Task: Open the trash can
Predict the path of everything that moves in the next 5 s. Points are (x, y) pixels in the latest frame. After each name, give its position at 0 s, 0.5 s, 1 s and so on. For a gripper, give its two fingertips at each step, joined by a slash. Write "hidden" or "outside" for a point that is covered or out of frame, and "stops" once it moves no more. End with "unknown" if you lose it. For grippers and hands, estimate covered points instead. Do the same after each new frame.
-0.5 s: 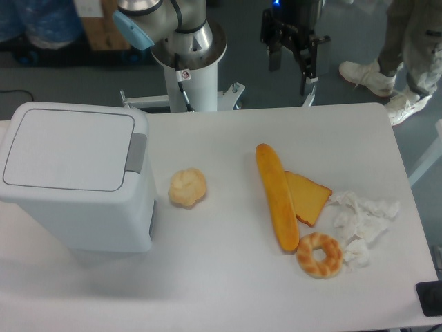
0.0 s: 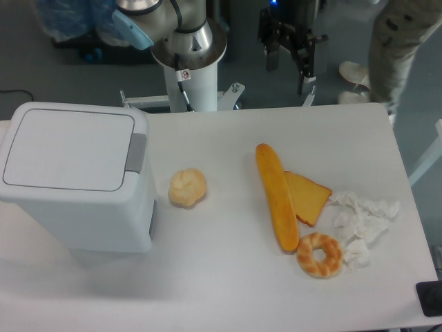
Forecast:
gripper: (302, 92)/(273, 70) (303, 91)/(270, 71) (293, 97)/(248, 82) (277, 119)/(224, 112) (249, 138)/(196, 135) (221, 151)/(170, 148) (197, 158)/(148, 153) (194, 160)/(146, 155) stops

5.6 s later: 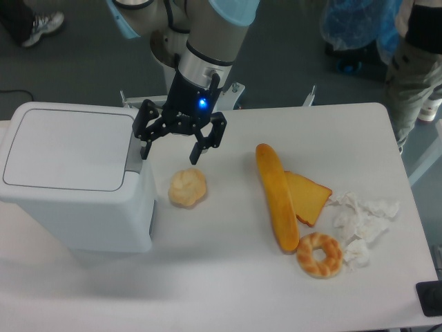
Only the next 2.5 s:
white trash can lid: (69, 149) (69, 149) (17, 120) (8, 121) stops
gripper: (191, 162)/(145, 157) (191, 163)/(146, 159) (191, 164)/(146, 160) (192, 164)/(146, 159) (209, 158)/(157, 151) (243, 141)/(189, 132)

